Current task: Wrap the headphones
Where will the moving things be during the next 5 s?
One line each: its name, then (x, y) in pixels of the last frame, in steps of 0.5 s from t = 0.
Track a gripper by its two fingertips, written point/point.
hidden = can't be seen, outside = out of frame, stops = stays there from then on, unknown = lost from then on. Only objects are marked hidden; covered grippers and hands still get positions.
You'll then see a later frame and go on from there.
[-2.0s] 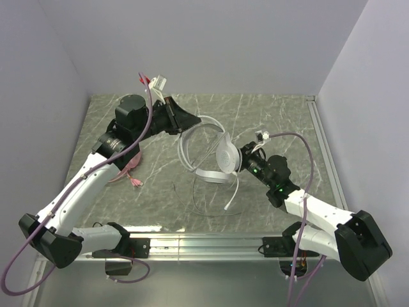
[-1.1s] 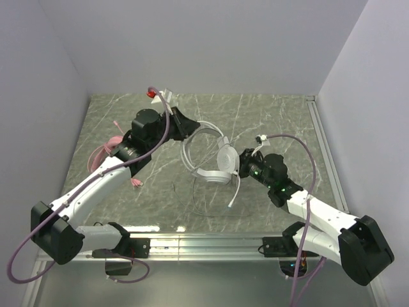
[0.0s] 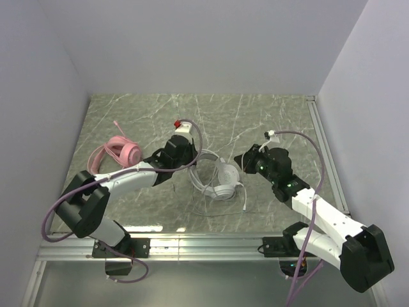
left gripper: (197, 161)/(193, 164) (195, 171)/(191, 174) (195, 175)/(191, 178) (196, 175)/(192, 178) (193, 174)/(190, 178) (190, 174)/(187, 177) (187, 174)/(184, 178) (189, 174)/(185, 178) (189, 172)/(185, 176) (190, 173)/(186, 177) (191, 175)/(187, 179)
right gripper: (233, 158)/(235, 161) (235, 163)/(237, 166) (237, 166)/(238, 169) (238, 166)/(240, 169) (238, 166)/(242, 172) (239, 166)/(243, 175) (231, 167)/(239, 178) (224, 171)/(229, 181) (222, 171)/(228, 182) (225, 173)/(231, 183) (226, 174)/(232, 183)

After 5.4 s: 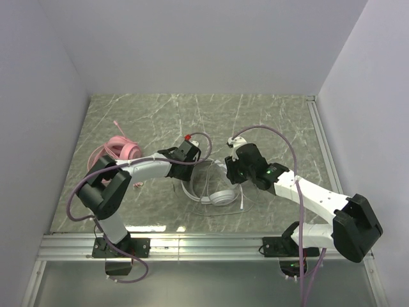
white headphones with cable: (213, 183) (213, 184) (213, 177) (212, 161) (217, 153) (218, 154) (220, 154) (221, 128) (210, 100) (207, 99) (211, 120)
left gripper: (192, 177)/(188, 181) (192, 177)/(188, 181) (190, 170)/(185, 175) (186, 154)/(182, 159) (189, 145)/(185, 150) (190, 145)/(186, 150) (194, 143)/(189, 148) (194, 123)/(190, 130) (186, 110)/(182, 116) (186, 111)/(182, 116) (195, 123)/(191, 128)
right gripper: (227, 175)/(233, 184) (226, 173)/(232, 182) (240, 155)/(248, 170) (240, 164)/(247, 178) (243, 166)/(250, 183) (239, 170)/(242, 178) (240, 168)/(242, 172) (217, 170)/(218, 173) (202, 183)/(203, 185) (204, 184)/(205, 186) (220, 172)/(221, 174)

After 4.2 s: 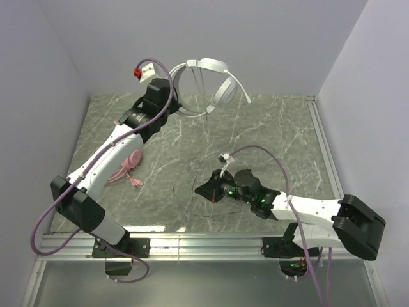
white headphones with cable: (204, 87) (209, 109) (214, 131) (217, 146) (217, 136) (215, 142) (217, 159) (216, 174) (220, 175) (232, 159) (227, 117)
left gripper: (181, 104)/(178, 109) (190, 117)/(186, 121) (199, 129)/(194, 133) (206, 138)/(201, 142) (206, 129)/(201, 133) (203, 133)/(198, 137) (200, 142)/(195, 147) (195, 154)/(190, 159) (197, 155)/(192, 162) (208, 138)/(202, 146) (196, 114)/(192, 121)
right gripper: (195, 190)/(196, 192) (211, 178)/(213, 180) (227, 166)/(229, 169) (240, 157)/(242, 159) (241, 158)/(243, 160) (247, 153)/(249, 157) (248, 150)/(250, 153) (245, 147)/(248, 150) (242, 141)/(245, 146) (230, 145)/(232, 148) (217, 164)/(218, 166)

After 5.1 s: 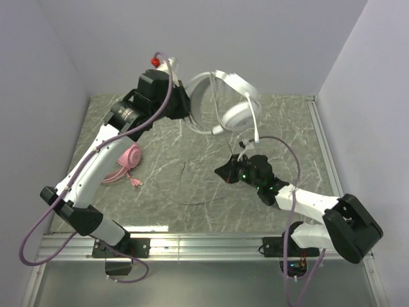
white headphones with cable: (224, 104) (200, 90) (201, 113) (211, 133) (212, 153) (210, 167) (216, 167) (219, 160) (223, 152) (227, 145) (230, 131)
left gripper: (191, 107)/(188, 114) (177, 101)/(173, 106) (185, 120)/(180, 124) (197, 127)/(193, 131) (192, 138)/(188, 143) (190, 146)/(185, 152) (193, 148)/(188, 154) (193, 142)/(188, 150) (195, 137)/(191, 145) (198, 133)/(194, 140) (200, 129)/(196, 136)
right gripper: (214, 170)/(215, 172) (205, 187)/(206, 189) (219, 177)/(221, 180) (242, 158)/(244, 160) (244, 147)/(246, 150) (241, 144)/(242, 148) (236, 147)/(238, 150) (231, 150)/(233, 153) (230, 150)/(231, 153) (231, 153)/(233, 155) (224, 161)/(226, 164)

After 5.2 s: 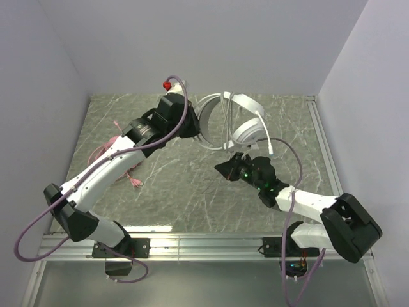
white headphones with cable: (231, 122) (221, 123) (219, 147) (220, 152) (221, 156) (222, 158) stops
left gripper: (200, 129)/(196, 134) (197, 134)/(193, 138) (197, 155)/(194, 159) (200, 160)/(196, 163) (203, 163)/(199, 167) (204, 164)/(200, 168) stops
right gripper: (214, 166)/(215, 169) (210, 180)/(212, 182) (218, 202)/(219, 204) (220, 208)/(226, 212) (222, 214)/(231, 218) (217, 215)/(226, 217) (213, 210)/(224, 215) (206, 209)/(223, 217) (208, 209)/(221, 216) (212, 211)/(218, 215) (219, 200)/(222, 203)

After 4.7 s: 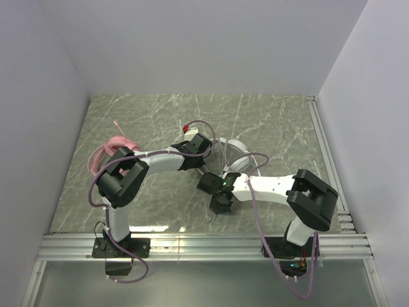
white headphones with cable: (224, 158) (224, 158) (224, 158) (225, 163) (227, 168) (228, 172) (229, 175) (227, 172) stops
left gripper: (206, 162)/(202, 166) (206, 162)/(203, 166) (207, 162)/(203, 166) (208, 166)/(203, 170) (208, 171)/(204, 175) (208, 172)/(204, 176) (209, 174)/(205, 177) (207, 169)/(203, 173) (207, 165)/(203, 171) (201, 160)/(200, 174) (179, 157)/(186, 183)
right gripper: (213, 212)/(217, 214) (222, 192)/(226, 195) (231, 172)/(234, 175) (233, 164)/(235, 167) (233, 159)/(236, 160) (237, 136)/(239, 139) (237, 152)/(242, 154) (234, 169)/(243, 178) (221, 191)/(229, 199) (217, 201)/(224, 208) (216, 205)/(221, 214)

